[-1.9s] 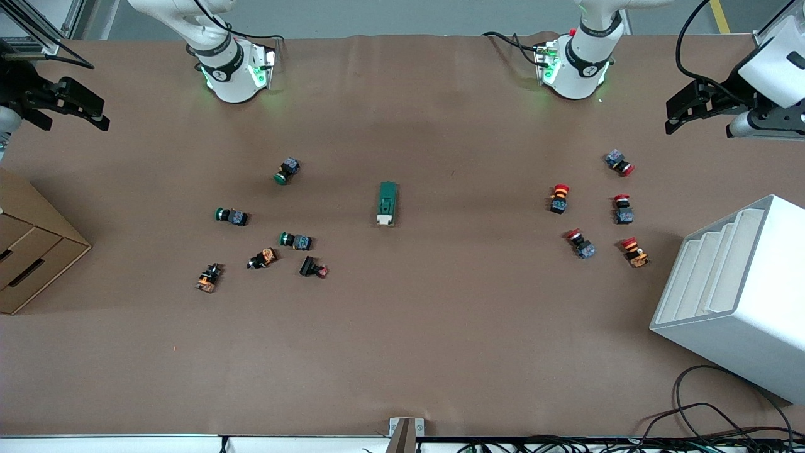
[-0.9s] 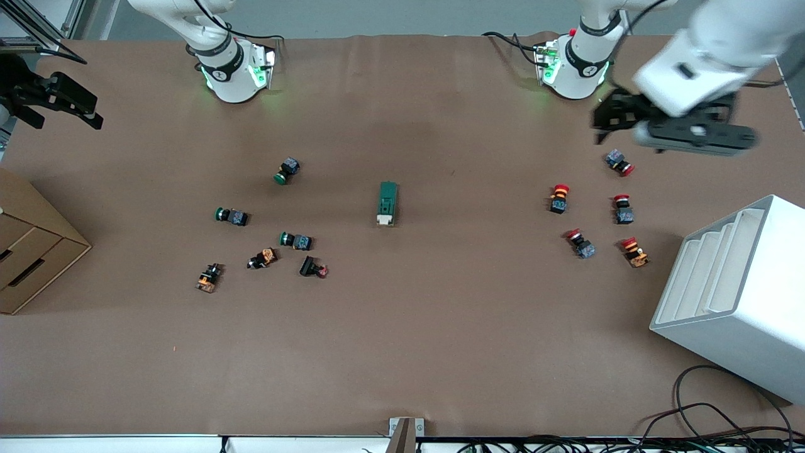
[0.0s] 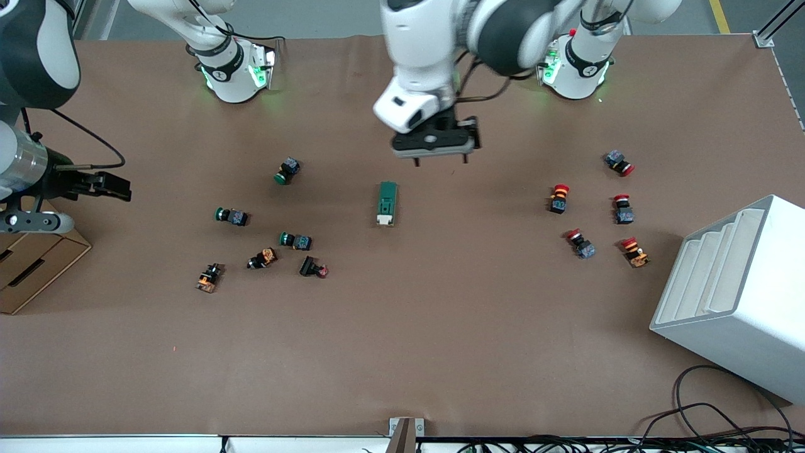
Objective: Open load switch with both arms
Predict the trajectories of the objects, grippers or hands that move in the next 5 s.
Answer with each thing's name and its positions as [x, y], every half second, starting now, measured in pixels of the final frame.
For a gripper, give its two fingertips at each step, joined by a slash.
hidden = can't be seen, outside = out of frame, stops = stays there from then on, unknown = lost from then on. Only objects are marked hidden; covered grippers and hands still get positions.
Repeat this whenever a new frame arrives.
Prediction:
robot's left gripper: [421, 164]/[465, 160] [382, 176]/[418, 166] [375, 180]/[407, 171] [375, 187]/[405, 178] [374, 186]/[404, 178] [376, 186]/[406, 181] [377, 192]/[407, 189] stops
robot's right gripper: [79, 195]/[128, 195] [102, 196]/[147, 205] [180, 204]/[219, 221] [235, 219]/[266, 244] [313, 220]/[333, 250] [352, 207]/[366, 237] [366, 202]/[374, 233] [373, 197]/[380, 228] [380, 191]/[387, 222] [378, 182]/[386, 213] [375, 170]/[384, 201]

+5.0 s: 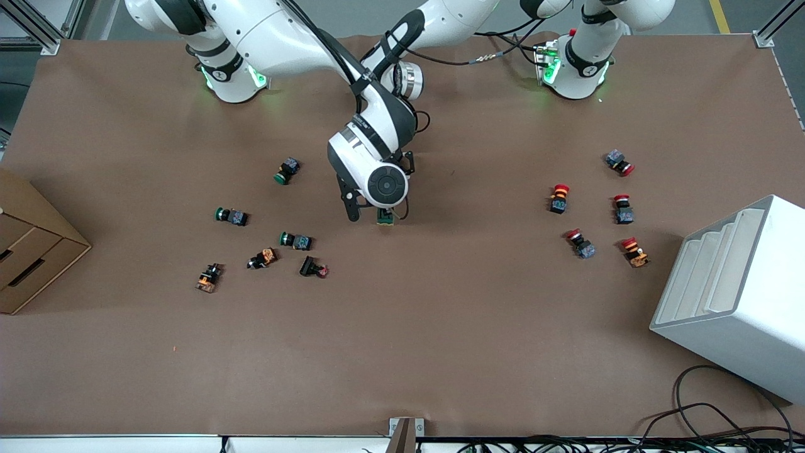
robot's left gripper: [376, 191]/[405, 190] [376, 191]/[405, 189] [376, 191]/[405, 189] [376, 191]/[405, 189] [376, 191]/[405, 189] [376, 191]/[405, 189] [376, 191]/[405, 189] [373, 197]/[403, 194] [370, 215]/[402, 205] [383, 232]/[420, 221] [444, 245]/[491, 236]
robot's right gripper: [375, 170]/[384, 201] [376, 165]/[385, 196] [376, 164]/[386, 195] [377, 164]/[387, 195] [390, 166]/[402, 196] [380, 183]/[399, 211] [320, 229]/[350, 250] [222, 257]/[261, 265] [125, 249]/[167, 249] [74, 229]/[121, 230] [52, 227]/[101, 229]

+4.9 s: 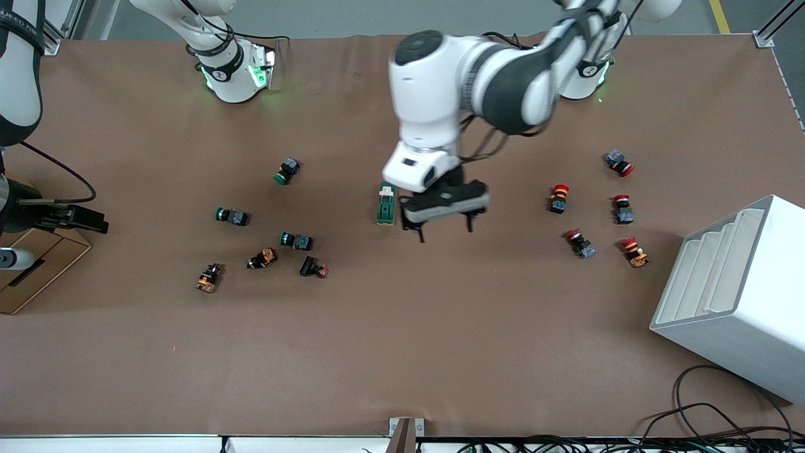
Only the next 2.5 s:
robot's left gripper: [424, 241]/[468, 231] [517, 246]/[568, 240] [603, 235]/[658, 231] [676, 201]/[736, 200] [697, 154]/[758, 155] [693, 129]/[752, 128]
robot's right gripper: [55, 227]/[104, 229] [64, 212]/[113, 213] [54, 188]/[104, 187] [61, 167]/[112, 165] [52, 142]/[105, 141] [43, 135]/[97, 134]

